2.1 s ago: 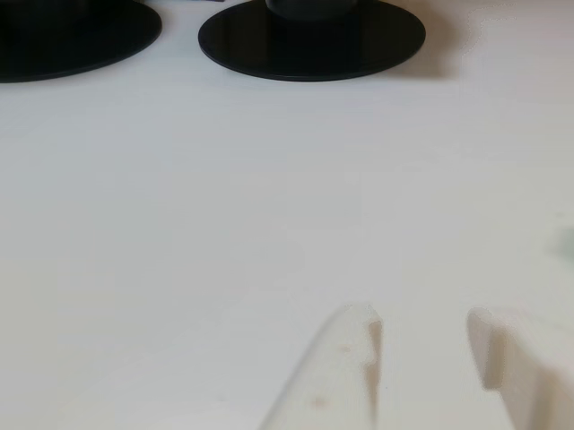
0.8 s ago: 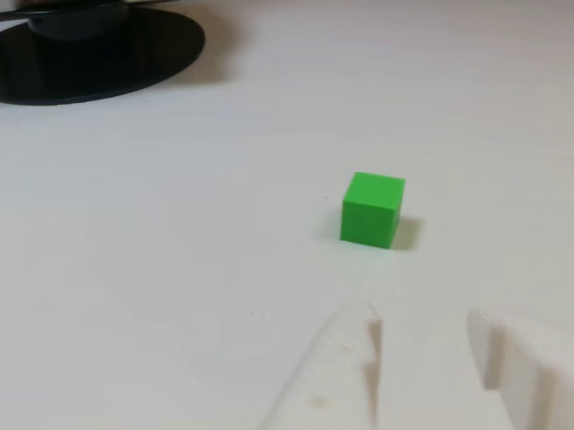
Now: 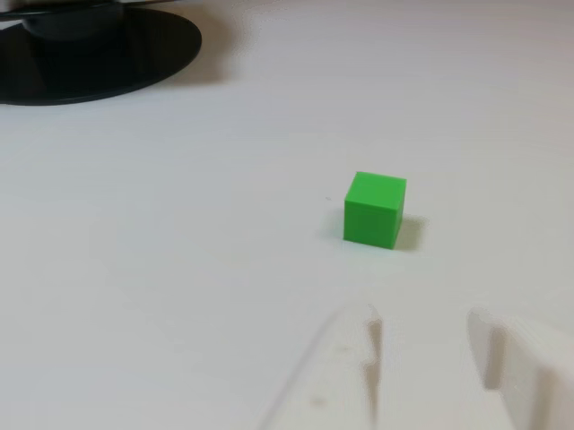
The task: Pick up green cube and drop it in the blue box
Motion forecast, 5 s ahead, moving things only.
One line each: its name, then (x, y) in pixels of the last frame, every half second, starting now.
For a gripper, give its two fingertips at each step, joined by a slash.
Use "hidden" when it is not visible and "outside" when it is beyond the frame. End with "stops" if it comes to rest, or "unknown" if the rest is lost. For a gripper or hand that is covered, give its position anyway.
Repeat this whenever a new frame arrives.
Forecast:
green cube: (375, 210) (377, 200) (377, 192) (411, 215) (416, 264) (421, 202) (439, 208) (450, 245) (435, 240) (446, 221) (466, 238)

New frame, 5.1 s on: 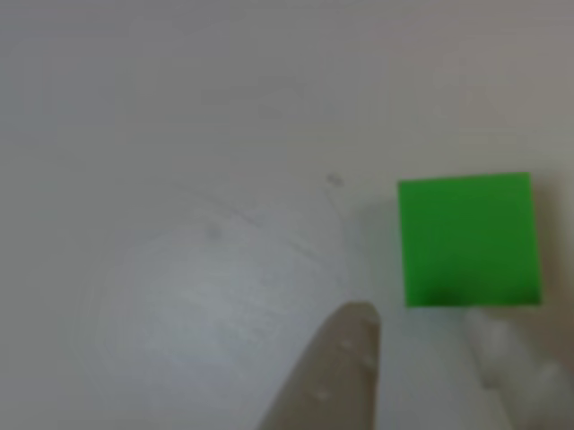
green cube: (470, 241) (479, 279) (471, 281) (488, 314) (505, 347) (518, 369) (523, 367) (498, 361) (491, 360) stops
white robot gripper: (367, 308)/(473, 312) (367, 308)/(502, 320) (367, 308)/(572, 340) (366, 308)/(572, 342) (366, 308)/(572, 344) (366, 308)/(572, 344) (366, 308)/(572, 340) (365, 308)/(572, 325) stops

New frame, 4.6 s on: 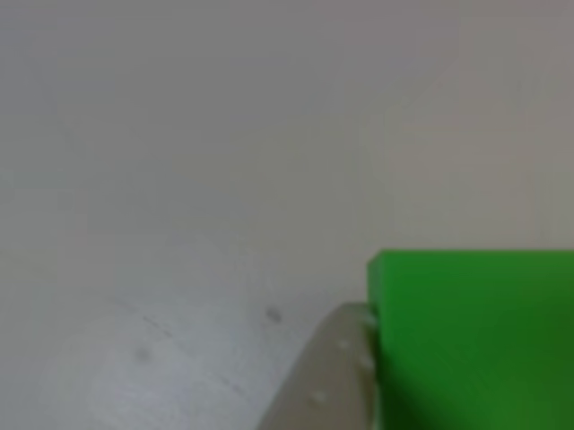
green cube: (491, 360) (492, 360) (492, 360) (492, 360) (492, 360) (491, 359) (491, 359) (487, 341) (480, 311) (472, 282) (446, 215)
white robot gripper: (365, 308)/(572, 322) (365, 308)/(572, 322) (365, 308)/(572, 322) (365, 308)/(572, 322) (365, 308)/(572, 322) (365, 308)/(572, 322) (365, 308)/(572, 322) (365, 308)/(572, 324) (365, 308)/(572, 327) (366, 308)/(572, 330) (366, 308)/(538, 327)

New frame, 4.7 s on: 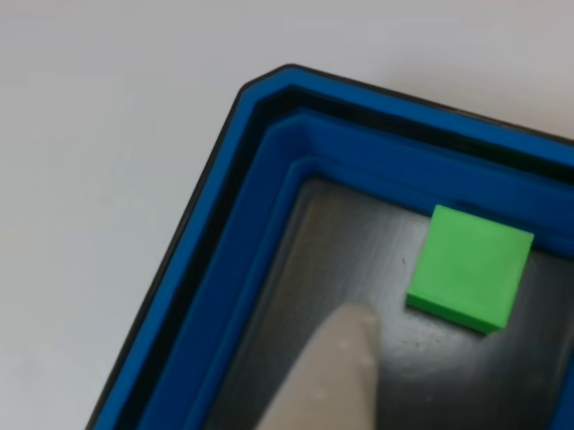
green cube: (469, 270) (431, 179) (393, 88) (385, 18) (461, 29) hidden hidden hidden hidden hidden hidden
white robot gripper: (366, 308)/(572, 331) (366, 308)/(515, 323) (367, 308)/(456, 315) (368, 308)/(448, 316) stops

